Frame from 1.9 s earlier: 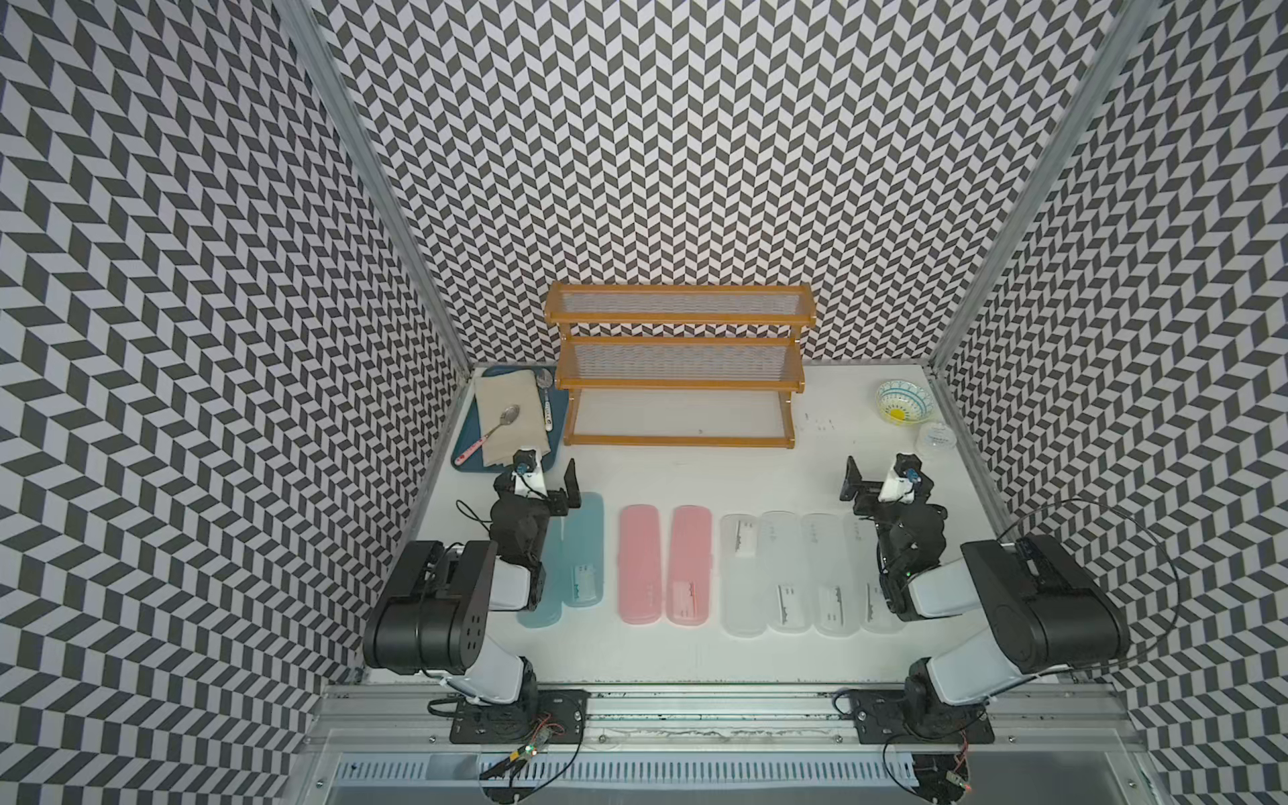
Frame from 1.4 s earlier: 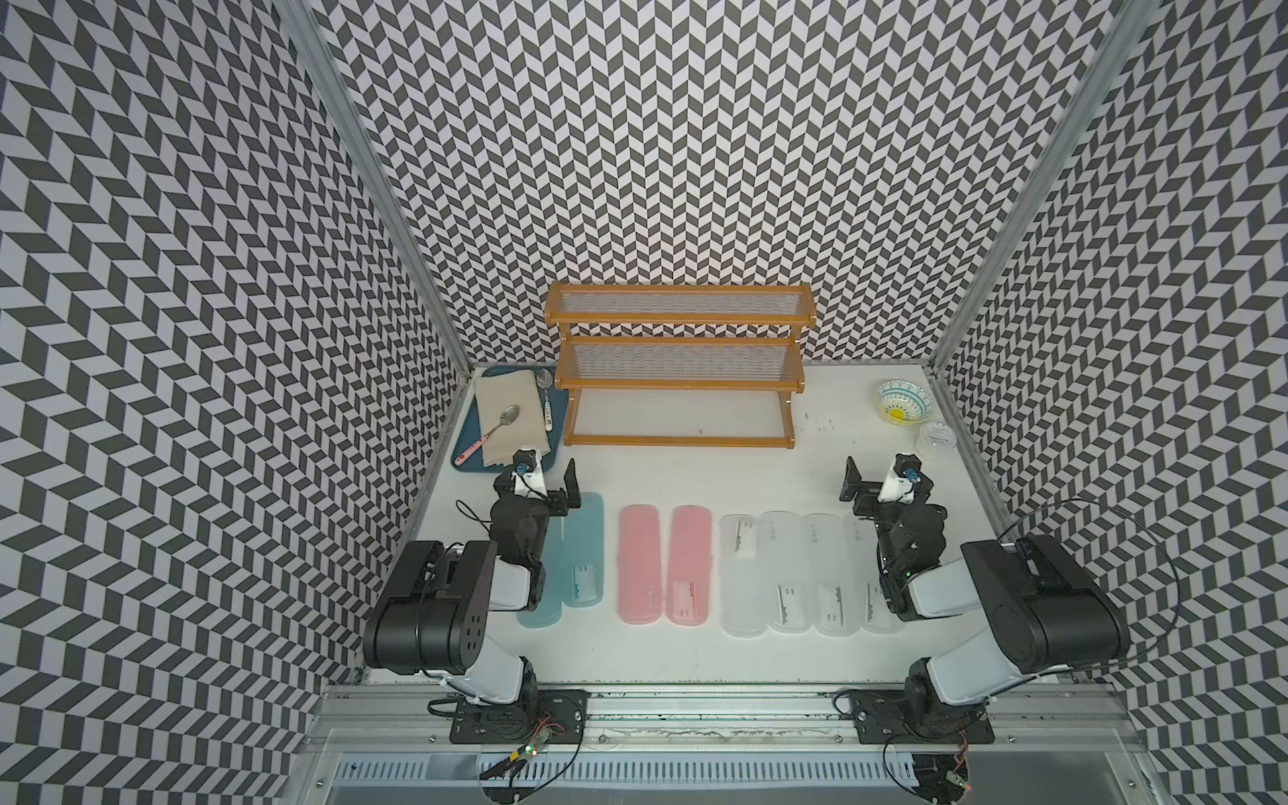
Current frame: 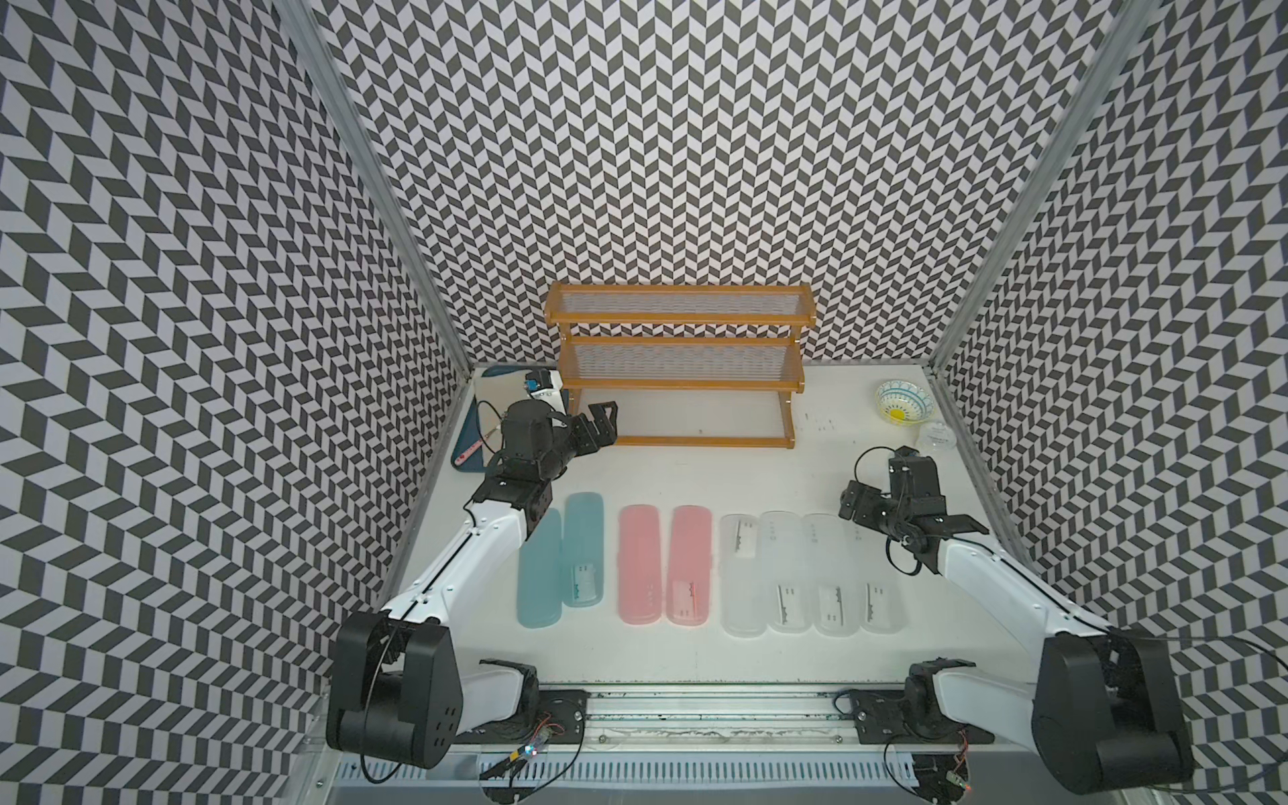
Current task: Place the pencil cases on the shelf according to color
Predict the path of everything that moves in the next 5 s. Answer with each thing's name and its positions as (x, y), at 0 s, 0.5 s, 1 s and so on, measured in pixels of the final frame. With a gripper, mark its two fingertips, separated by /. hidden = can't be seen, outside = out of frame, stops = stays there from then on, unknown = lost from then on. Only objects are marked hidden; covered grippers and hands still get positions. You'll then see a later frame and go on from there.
clear pencil case: (878, 572) (878, 572) (872, 563) (866, 547) (863, 530) (862, 522) (860, 506) (858, 496) (857, 495) (833, 454) (795, 383)
robot's left gripper: (573, 417)/(616, 405) (582, 416)/(626, 408) (589, 416)/(632, 410) (591, 417)/(633, 412) (591, 416)/(633, 410) (595, 416)/(636, 411) (593, 414)/(635, 410) (595, 416)/(636, 411) (595, 415)/(635, 409) (586, 404)/(629, 398) (604, 339)/(648, 340)
robot's right gripper: (844, 496)/(890, 511) (841, 515)/(887, 533) (845, 520)/(885, 535) (843, 489)/(881, 502) (856, 496)/(899, 515) (841, 525)/(885, 543) (837, 489)/(879, 501) (836, 514)/(885, 529) (837, 519)/(876, 531) (817, 483)/(858, 490) (781, 433)/(821, 433)

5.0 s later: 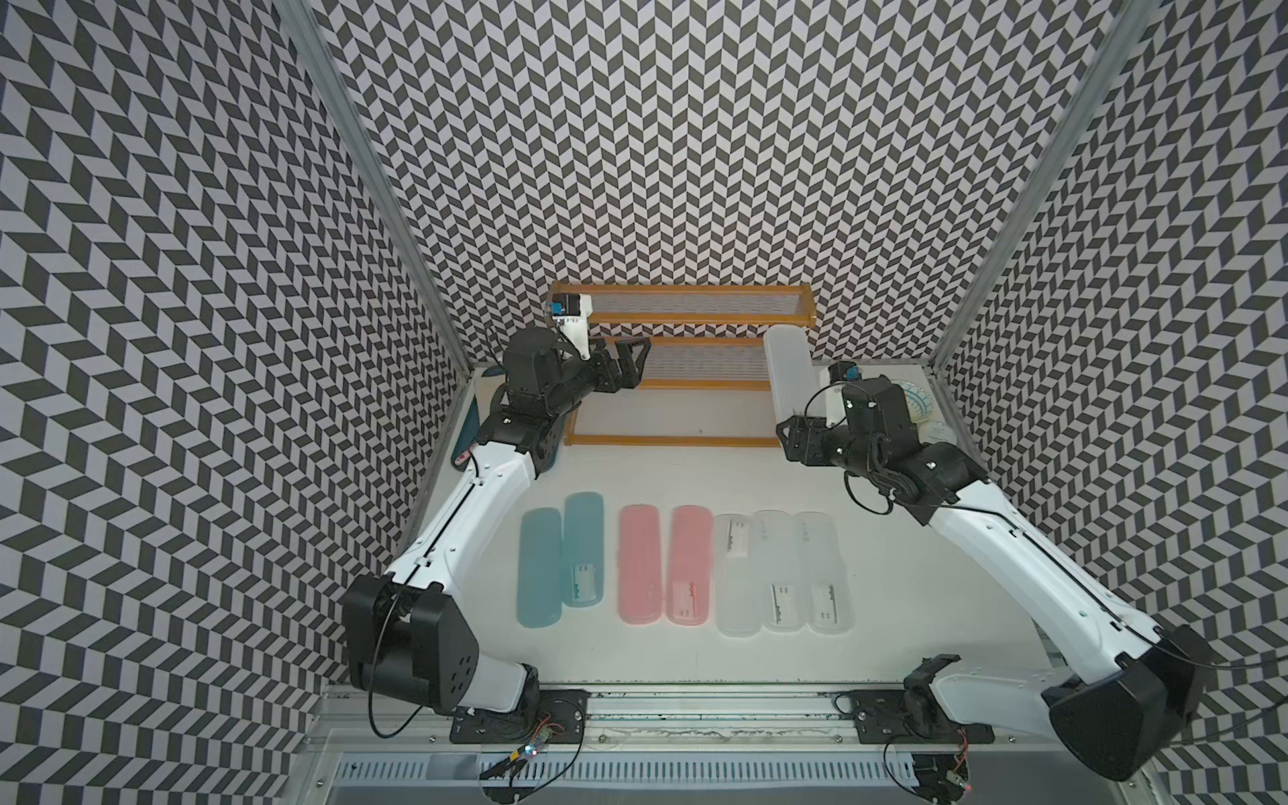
clear pencil case: (793, 378) (782, 306) stops
clear pencil case: (825, 572) (825, 572) (825, 572) (825, 572) (825, 572) (825, 572) (825, 572) (825, 571) (827, 566) (829, 560) (821, 527)
robot's left gripper: (605, 341)/(649, 341) (618, 370)/(659, 372) (619, 370)/(660, 374) (616, 370)/(658, 373) (615, 369)/(657, 372) (621, 376)/(663, 381) (594, 402)/(641, 405) stops
robot's right gripper: (781, 428)/(820, 428) (762, 350)/(803, 352) (769, 321)/(809, 325) (762, 322)/(807, 328) (792, 318)/(845, 322) (813, 435)/(862, 441) (807, 521)/(853, 532) (799, 548)/(845, 555) (817, 536)/(864, 547) (816, 534)/(855, 542) (808, 489)/(856, 496)

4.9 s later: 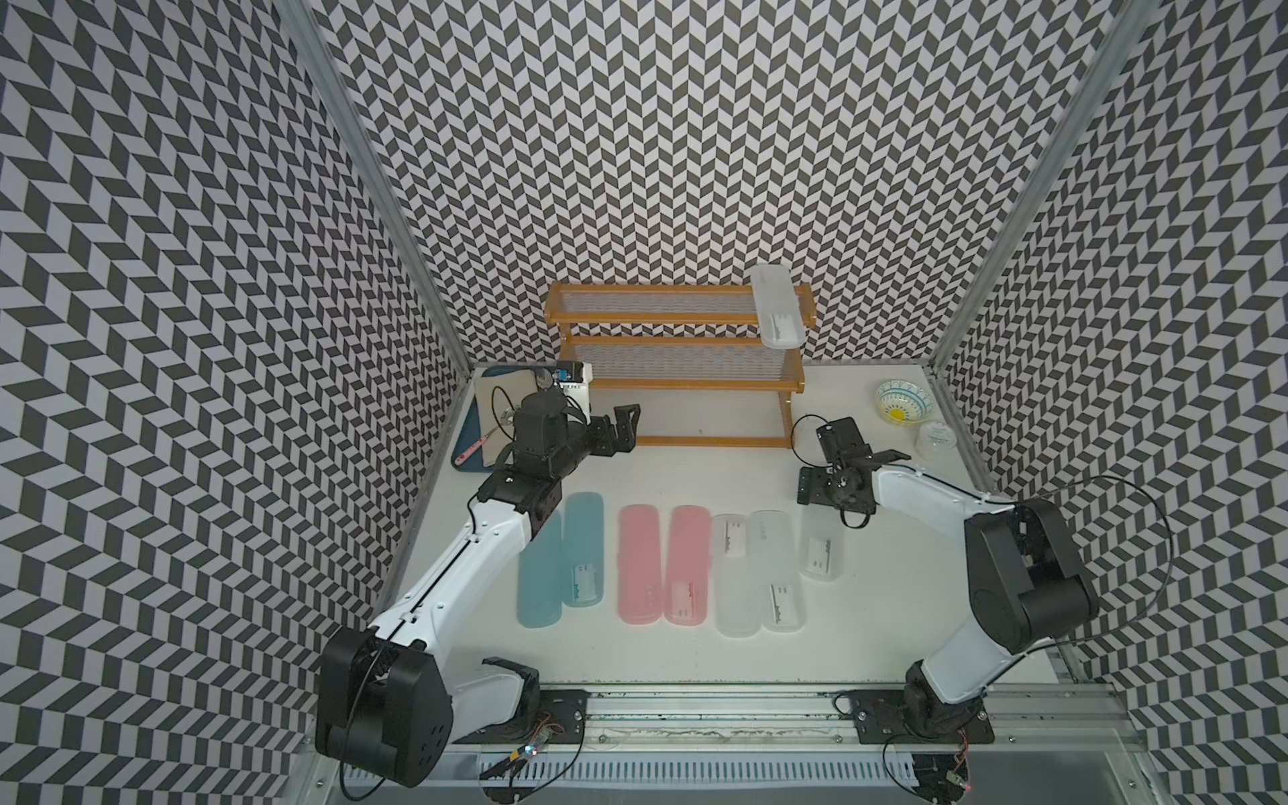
clear pencil case: (821, 527) (821, 527) (826, 527) (827, 526) (824, 509) (813, 467) (760, 431) (726, 363) (721, 311) (727, 286) (722, 299)
robot's left gripper: (592, 406)/(639, 408) (592, 406)/(639, 408) (594, 407)/(642, 409) (595, 406)/(642, 409) (596, 406)/(643, 409) (593, 398)/(640, 400) (586, 343)/(635, 342) (583, 367)/(630, 368) stops
robot's right gripper: (805, 491)/(851, 498) (803, 534)/(852, 543) (807, 542)/(859, 552) (808, 556)/(858, 567) (812, 551)/(853, 560) (796, 509)/(836, 511) (754, 494)/(793, 487) (708, 413)/(747, 408) (709, 339)/(749, 340) (712, 331)/(751, 333) (706, 323)/(751, 326)

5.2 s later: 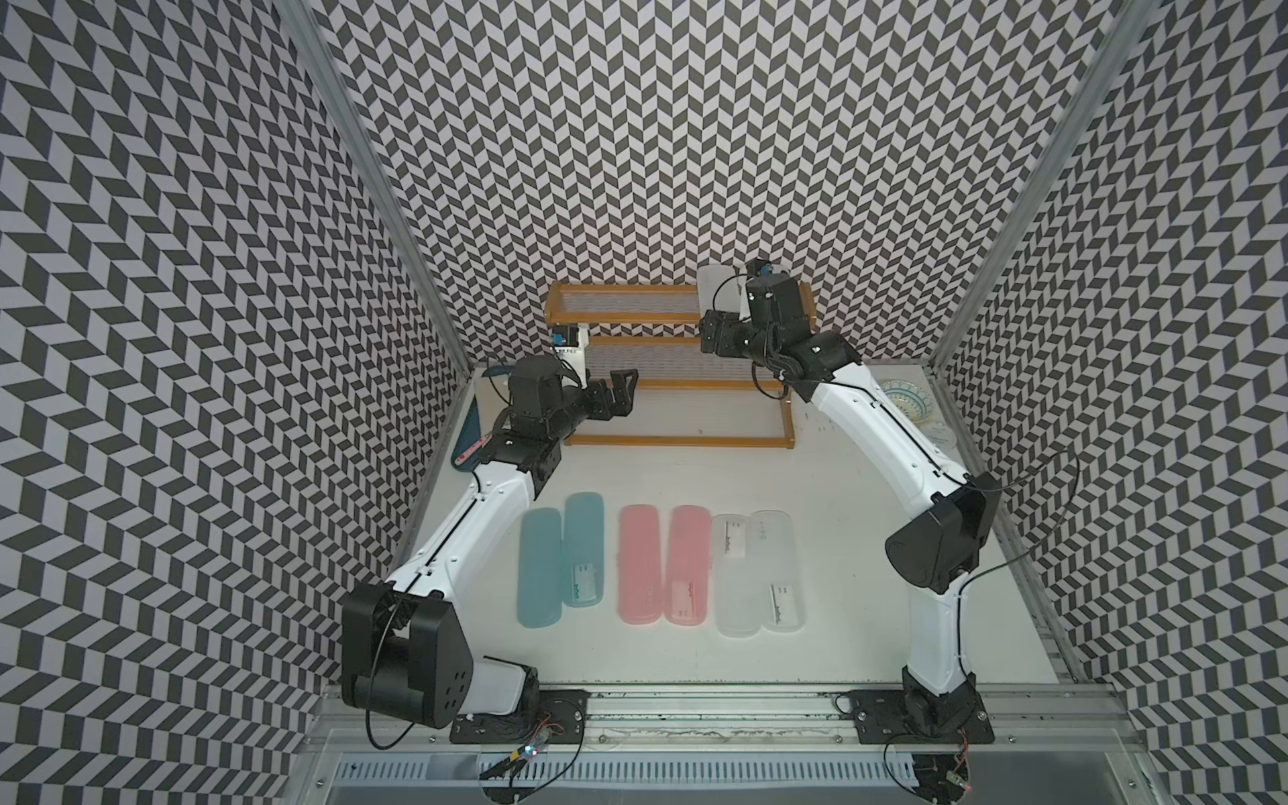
clear pencil case: (779, 572) (779, 572) (779, 572) (779, 572) (788, 551) (796, 546) (797, 545) (795, 545) (783, 522) (735, 479) (663, 400)
robot's left gripper: (591, 372)/(637, 373) (600, 375)/(647, 378) (617, 383)/(665, 389) (611, 383)/(659, 387) (609, 389)/(655, 390) (663, 417)/(705, 423) (659, 415)/(701, 422) (628, 388)/(675, 396) (568, 376)/(617, 374) (545, 374)/(595, 367) (532, 374)/(583, 364)
robot's right gripper: (705, 321)/(750, 325) (758, 350)/(808, 350) (767, 513)/(809, 513) (761, 574)/(803, 572) (768, 546)/(813, 546) (778, 543)/(827, 546) (776, 574)/(826, 574) (779, 585)/(824, 583) (779, 568)/(820, 567) (726, 542)/(767, 534) (657, 457)/(697, 447)

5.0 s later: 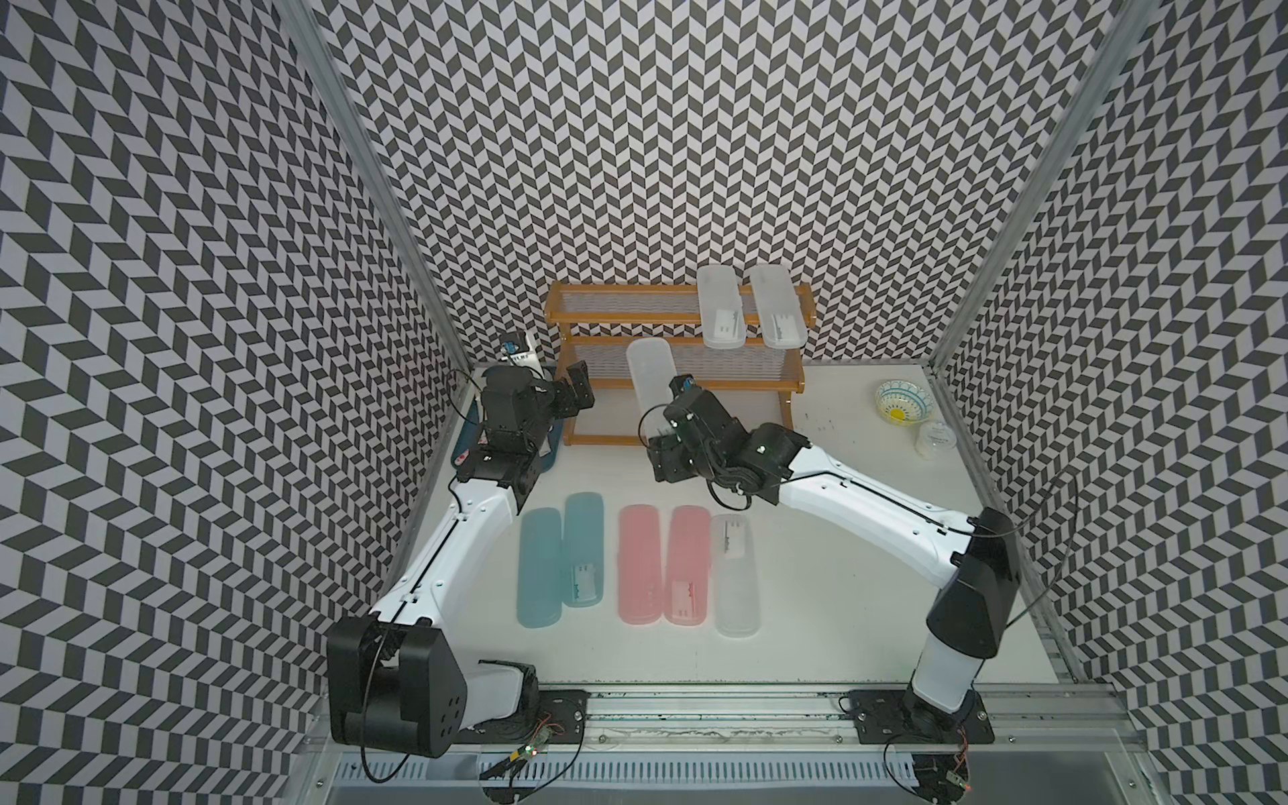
clear pencil case: (658, 394) (668, 288) (674, 272) (670, 294) (660, 300) stops
robot's left gripper: (532, 375)/(583, 364) (536, 376)/(586, 365) (540, 377)/(589, 365) (542, 376)/(591, 365) (541, 376)/(590, 364) (546, 376)/(594, 366) (602, 387)/(651, 388) (635, 452)/(683, 454) (696, 552)/(745, 556) (706, 602)/(758, 611) (727, 605)/(778, 615)
robot's right gripper: (654, 448)/(694, 438) (653, 346)/(691, 342) (657, 326)/(694, 325) (658, 320)/(698, 321) (651, 317)/(691, 318) (651, 306)/(696, 307) (740, 325)/(789, 326) (761, 472)/(806, 472) (769, 497)/(813, 499) (777, 502)/(821, 504) (785, 510)/(829, 513)

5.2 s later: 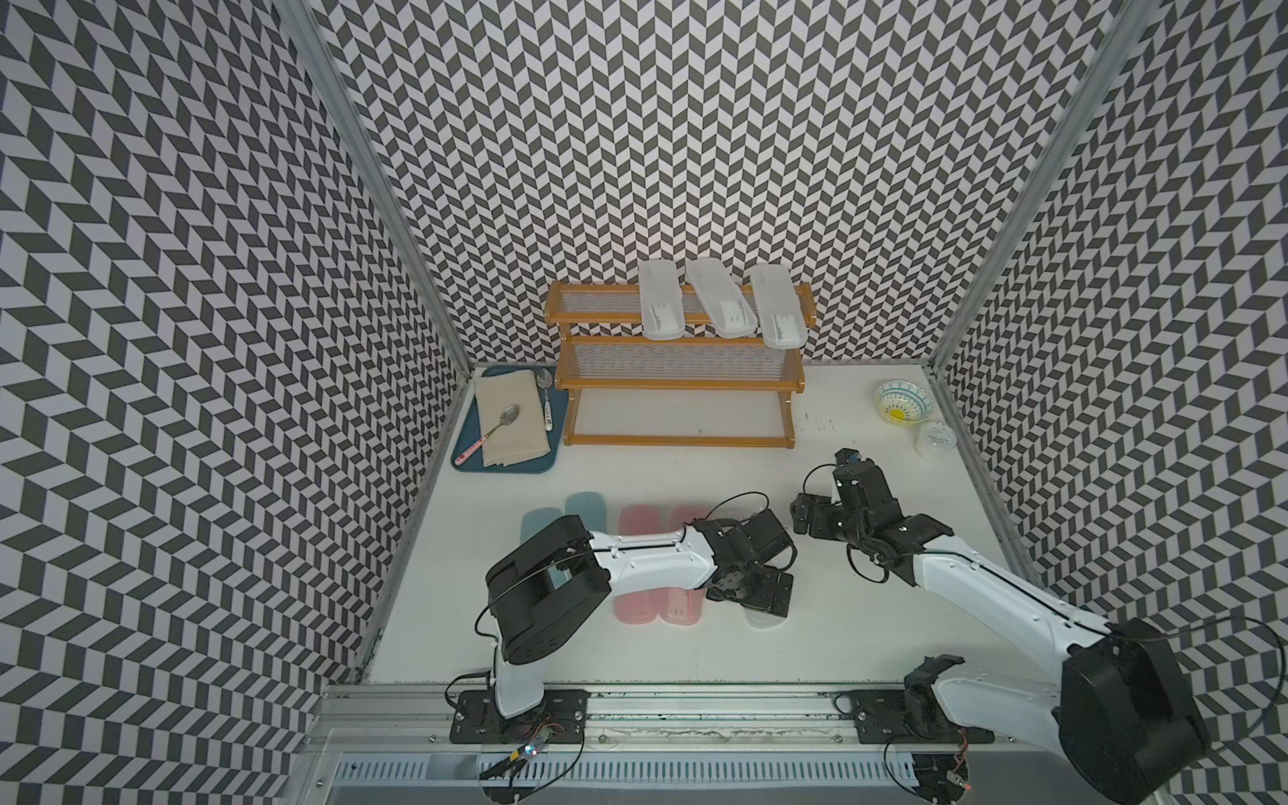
robot's left gripper: (737, 594)/(786, 605) (724, 563)/(774, 578) (720, 539)/(767, 543) (743, 523)/(787, 526) (708, 525)/(756, 530) (732, 560)/(784, 567) (749, 576)/(802, 581) (756, 586)/(807, 594) (747, 586)/(790, 594) (714, 586)/(765, 600) (723, 586)/(764, 597)
robot's right gripper: (792, 507)/(837, 512) (799, 512)/(833, 518) (786, 556)/(811, 562) (775, 570)/(796, 575) (793, 514)/(827, 525) (819, 487)/(860, 501) (824, 488)/(867, 501) stops

